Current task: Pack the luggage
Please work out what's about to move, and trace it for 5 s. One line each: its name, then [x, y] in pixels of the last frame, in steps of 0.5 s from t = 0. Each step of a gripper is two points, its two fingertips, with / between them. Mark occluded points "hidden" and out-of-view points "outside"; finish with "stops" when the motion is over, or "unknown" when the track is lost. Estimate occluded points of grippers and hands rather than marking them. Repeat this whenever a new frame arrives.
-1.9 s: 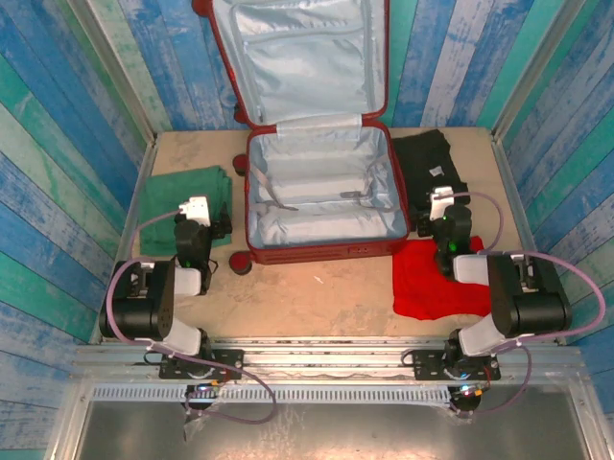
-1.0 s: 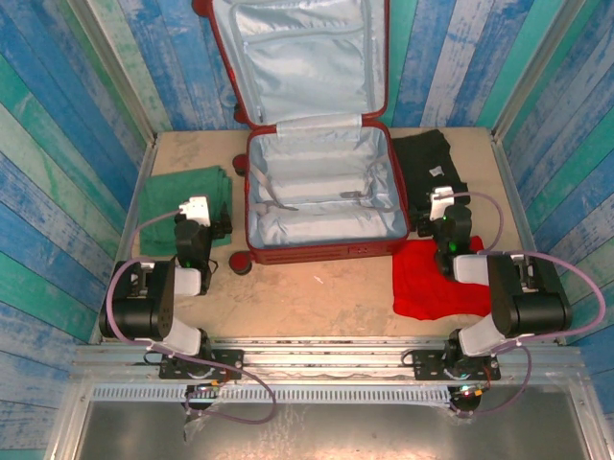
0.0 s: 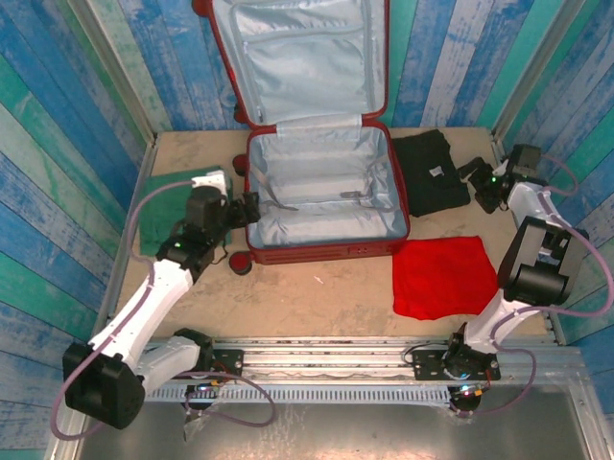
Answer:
black folded garment: [430, 173] [430, 173] [430, 173] [429, 173] [436, 178] [444, 182] [450, 186] [450, 190] [449, 192] stops
red suitcase with light blue lining: [312, 131] [312, 131] [312, 131] [312, 131] [311, 131] [311, 131] [311, 131] [311, 131] [310, 131] [301, 134] [299, 134]
robot's left gripper: [225, 200]/[256, 194] [247, 203]/[278, 199] [259, 201]/[289, 197] [307, 200]/[337, 201] [372, 218]/[400, 213] [408, 241]/[435, 232] [443, 243]/[463, 221] [453, 236]/[470, 209] [432, 214]/[458, 203] [414, 235]/[425, 268] [450, 196]/[462, 232]
robot's right gripper: [459, 171]/[476, 196] [453, 192]/[469, 216] [454, 187]/[468, 206] [450, 194]/[453, 198] [472, 178]/[474, 181] [479, 185]/[481, 187] [478, 184]/[479, 187] [475, 186]/[477, 188] [474, 188]/[476, 190] [471, 188]/[473, 190] [469, 189]/[471, 191]

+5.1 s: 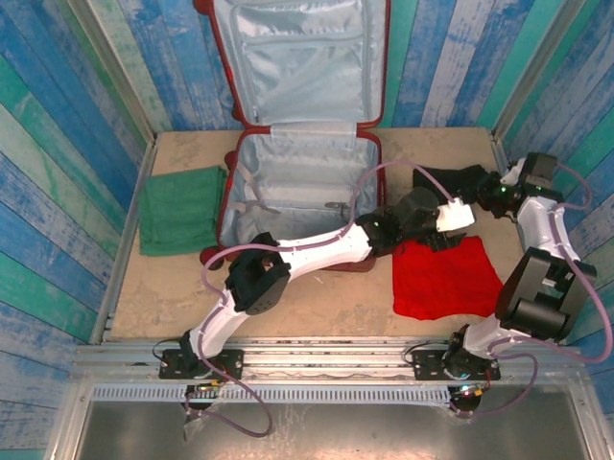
black folded garment: [448, 195] [447, 197] [447, 198] [447, 201] [450, 208] [452, 217] [451, 231] [449, 240] stops
red folded garment: [447, 278] [447, 278] [447, 278] [447, 278] [447, 280] [447, 285] [444, 297] [438, 306] stops
robot's left gripper: [452, 198]/[463, 233] [448, 202]/[461, 234] [438, 212]/[449, 229] [438, 237]/[439, 239] [447, 235]/[449, 237] [443, 243]/[444, 245] [438, 257]/[438, 282] [432, 252]/[431, 285] [398, 222]/[407, 259] [370, 221]/[390, 250] [356, 220]/[379, 246]
robot's right gripper: [469, 189]/[471, 191] [469, 187]/[470, 189] [470, 187]/[472, 189] [464, 188]/[473, 202] [463, 211]/[483, 236] [473, 209]/[494, 233] [470, 198]/[491, 218] [439, 206]/[465, 219] [424, 217]/[449, 223] [419, 229]/[443, 230] [429, 234]/[443, 234]

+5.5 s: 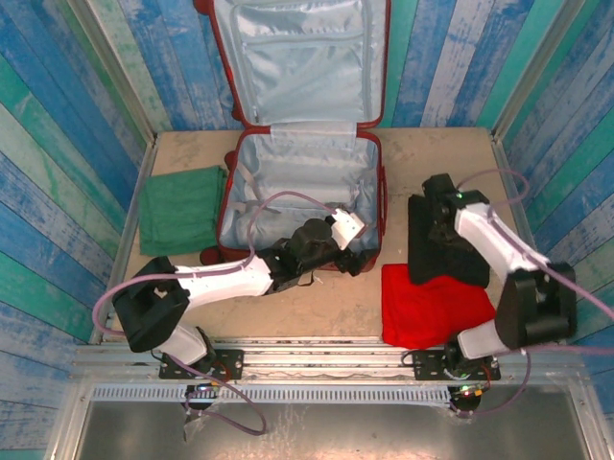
black folded garment: [448, 240] [448, 240] [448, 240] [448, 240] [448, 240] [448, 239] [446, 238] [443, 229] [444, 227] stops
robot's left gripper: [355, 225]/[378, 250] [353, 224]/[376, 248] [367, 221]/[394, 234] [336, 226]/[364, 231] [328, 221]/[355, 226] [327, 224]/[355, 230] [346, 225]/[374, 233] [386, 230]/[412, 239] [403, 217]/[431, 228] [409, 223]/[437, 238] [410, 244]/[430, 252]
robot's right gripper: [457, 241]/[458, 241] [471, 267]/[488, 283] [450, 229]/[476, 242] [407, 238]/[433, 242] [401, 226]/[423, 227] [411, 211]/[427, 212] [422, 206]/[423, 206] [429, 186]/[431, 186] [435, 186]/[436, 186] [437, 183]/[439, 183] [438, 180]/[440, 180]

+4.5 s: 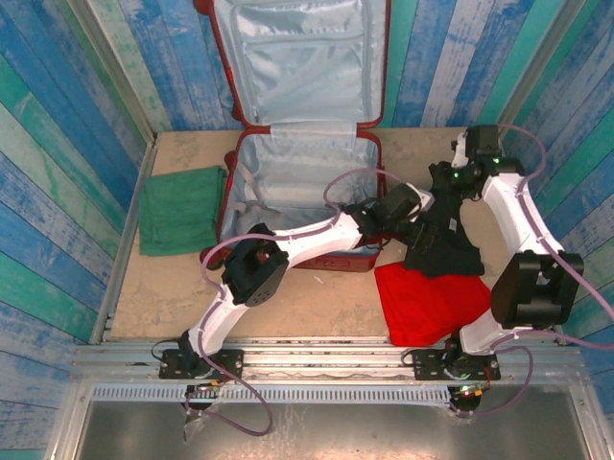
black folded garment: [445, 227] [446, 224] [434, 208] [410, 201] [377, 200] [343, 199] [326, 201] [314, 204] [306, 205] stops
robot's left gripper: [409, 224]/[437, 238] [410, 244]/[429, 252] [423, 244]/[425, 245] [406, 232]/[408, 233] [359, 221]/[361, 222] [321, 224]/[323, 224] [296, 228]/[299, 228] [266, 234]/[290, 232] [241, 228]/[272, 222] [241, 212]/[272, 210] [269, 213]/[299, 218]
robot's right gripper: [437, 183]/[439, 183] [438, 180]/[440, 180] [442, 166]/[443, 167] [429, 151]/[431, 151] [378, 142]/[379, 143] [329, 153]/[330, 153] [303, 163]/[304, 163] [298, 158]/[305, 158] [291, 142]/[311, 142] [406, 164]/[432, 172] [440, 239]/[462, 251]

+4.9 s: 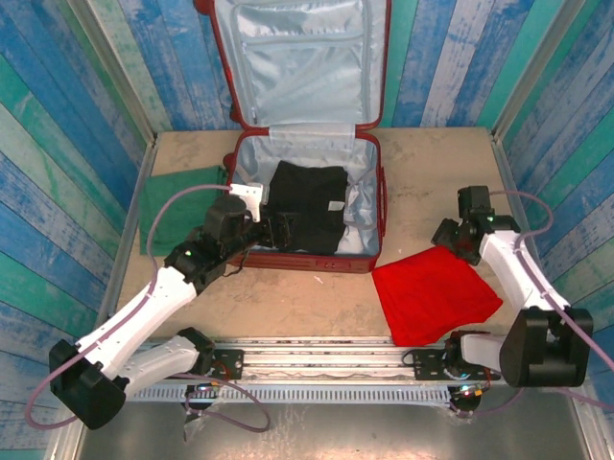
black folded garment: [306, 206] [306, 206] [306, 206] [305, 206] [305, 206] [304, 207] [303, 207] [303, 207] [303, 207] [296, 209] [295, 213]
red folded garment: [434, 293] [434, 293] [434, 286] [435, 279] [436, 272] [435, 264] [437, 259] [439, 254] [444, 247] [439, 221] [433, 213]
robot's left gripper: [269, 213]/[298, 217] [269, 219]/[298, 223] [268, 223]/[297, 226] [314, 226]/[340, 237] [381, 211]/[403, 228] [404, 214]/[423, 235] [406, 229]/[422, 250] [410, 236]/[420, 253] [413, 244]/[415, 246] [407, 238]/[408, 240] [409, 234]/[411, 236]
robot's right gripper: [439, 239]/[463, 253] [439, 244]/[458, 255] [437, 237]/[441, 239] [423, 213]/[426, 213] [437, 220]/[440, 220] [445, 210]/[448, 211] [452, 207]/[455, 208] [456, 202]/[459, 203] [461, 195]/[464, 196] [454, 173]/[457, 174] [447, 165]/[450, 165]

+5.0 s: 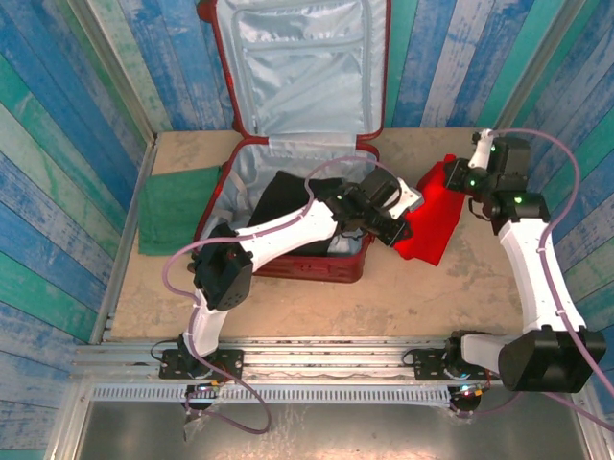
black folded garment: [295, 213] [306, 219] [307, 220] stops
red folded garment: [433, 213] [440, 233] [438, 234] [443, 224] [447, 216] [446, 214] [446, 212] [448, 207] [450, 207] [427, 208] [389, 209]
red suitcase with light blue lining: [294, 141] [303, 144] [305, 144] stops
robot's left gripper: [409, 234]/[411, 236] [426, 249]/[428, 250] [430, 248]/[431, 249] [444, 216]/[448, 240] [414, 203]/[428, 229] [392, 195]/[407, 219] [414, 198]/[422, 227] [419, 203]/[427, 228] [426, 224]/[426, 225] [420, 215]/[421, 216] [382, 198]/[383, 200]
robot's right gripper: [447, 165]/[450, 166] [449, 183]/[452, 184] [454, 180]/[458, 181] [463, 182]/[466, 183] [464, 182]/[467, 183] [463, 178]/[467, 178] [466, 171]/[469, 172] [466, 164]/[470, 165] [466, 162]/[469, 163] [454, 141]/[457, 142] [390, 123]/[393, 123]

